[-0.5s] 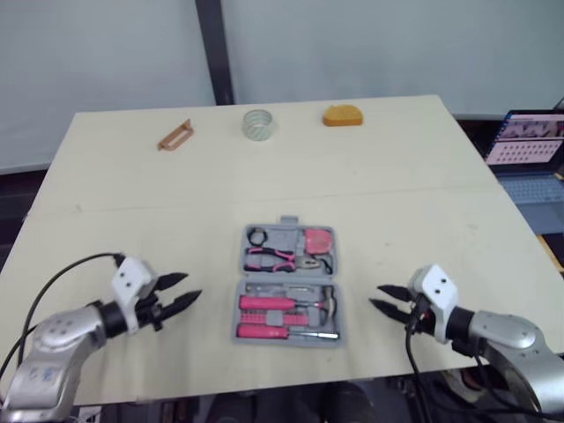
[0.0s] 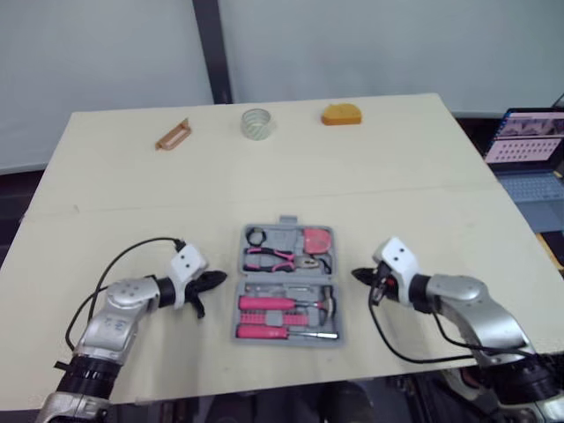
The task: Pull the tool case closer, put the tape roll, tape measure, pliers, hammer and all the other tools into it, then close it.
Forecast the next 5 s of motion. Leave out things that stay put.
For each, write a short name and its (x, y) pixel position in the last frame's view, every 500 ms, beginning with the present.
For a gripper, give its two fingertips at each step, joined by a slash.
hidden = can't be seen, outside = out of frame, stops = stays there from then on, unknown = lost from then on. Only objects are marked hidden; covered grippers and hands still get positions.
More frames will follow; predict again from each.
gray tool case: (289, 284) (289, 284) (289, 284) (289, 294) (288, 302) (287, 310) (287, 315) stops
left gripper: (227, 276)/(226, 273) (237, 277)/(235, 274) (247, 278)/(244, 275) (246, 289)/(243, 286) (244, 298)/(242, 295) (243, 305)/(241, 302) (243, 309)/(241, 307) (242, 313)/(240, 310) (229, 325)/(227, 321) (255, 354)/(253, 348) (266, 360)/(265, 355)
right gripper: (351, 273)/(352, 271) (340, 276)/(342, 274) (329, 279)/(331, 277) (329, 286)/(332, 283) (329, 294)/(332, 291) (329, 300)/(331, 298) (329, 306)/(331, 303) (329, 307)/(331, 304) (344, 280)/(347, 277) (347, 252)/(349, 249) (342, 250)/(344, 248)

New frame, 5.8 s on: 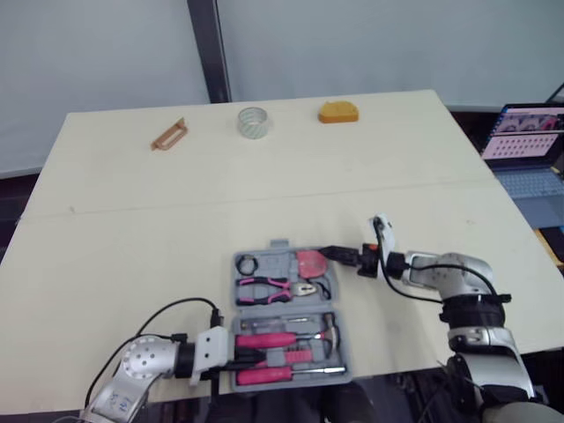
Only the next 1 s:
left gripper: (267, 358)/(265, 353) (264, 358)/(264, 353) (254, 350)/(252, 345)
right gripper: (318, 251)/(323, 253) (306, 255)/(313, 258) (311, 269)/(316, 263)

